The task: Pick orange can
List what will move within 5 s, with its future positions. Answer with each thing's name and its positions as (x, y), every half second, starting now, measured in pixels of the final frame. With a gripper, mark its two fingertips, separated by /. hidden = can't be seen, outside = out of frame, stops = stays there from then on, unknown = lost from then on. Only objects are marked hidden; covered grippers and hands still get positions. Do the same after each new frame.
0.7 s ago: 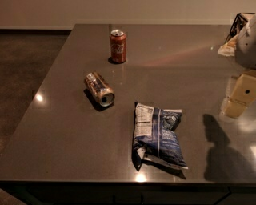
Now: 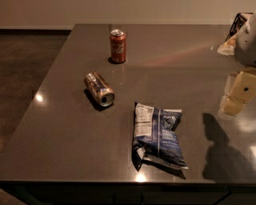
orange can: (99, 89) (98, 90) (98, 90) (99, 89) (100, 89) (100, 89) (100, 89) (100, 89) (99, 90) (99, 87) (102, 75)
robot gripper: (225, 118)/(218, 52) (186, 110)/(189, 51) (148, 104)/(163, 51) (116, 99)/(142, 55) (93, 95)/(131, 61) (85, 96)/(126, 66) (80, 100)/(122, 71) (81, 102)/(118, 76) (89, 100)/(110, 83) (92, 93)/(110, 79) (95, 82)/(112, 68)

